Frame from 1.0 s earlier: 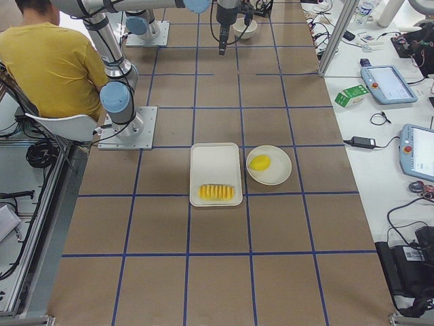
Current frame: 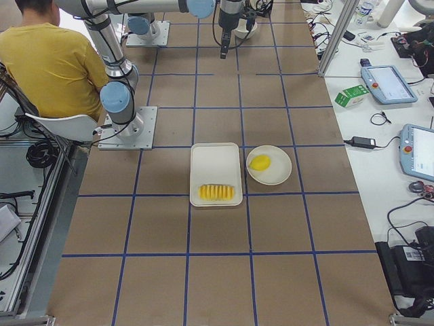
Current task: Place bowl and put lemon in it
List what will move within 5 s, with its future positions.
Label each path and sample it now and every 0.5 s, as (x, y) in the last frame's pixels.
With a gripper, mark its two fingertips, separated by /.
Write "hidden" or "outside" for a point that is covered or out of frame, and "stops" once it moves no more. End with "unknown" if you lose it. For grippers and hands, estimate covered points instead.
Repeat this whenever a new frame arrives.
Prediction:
small white bowl: (245, 29) hidden hidden (245, 29) (245, 29) (246, 29) (243, 50) (242, 57) (241, 63) stops
yellow lemon: (260, 162) (260, 162) (260, 162) (260, 162) (259, 162) (258, 162) (255, 150) (251, 122) (248, 92) (244, 72) (242, 66)
right gripper: (223, 58)/(223, 55) (241, 79)/(241, 74) (253, 117)/(253, 112) (265, 156)/(265, 149) (265, 164)/(265, 155) (266, 170)/(264, 160) (262, 157)/(261, 148) (258, 129)/(257, 121) (253, 100)/(253, 93) (249, 80)/(249, 73) (246, 73)/(246, 67)
left gripper: outside outside outside (245, 25)/(245, 22) (245, 25)/(245, 22) (245, 25)/(245, 22) (242, 46)/(242, 43) outside outside outside outside

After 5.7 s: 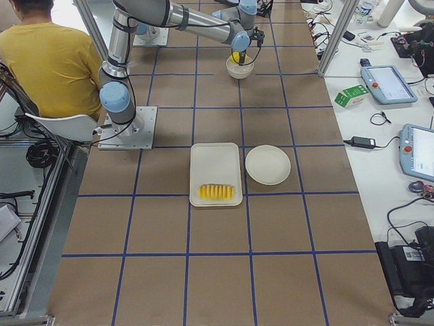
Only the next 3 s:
yellow lemon: (238, 57) (237, 63) (238, 66) stops
right gripper: (241, 65)/(241, 58) (240, 70)/(240, 64) (240, 72)/(240, 66) (238, 69)/(238, 63) (235, 65)/(235, 59) (231, 62)/(231, 57) (228, 59)/(228, 55)

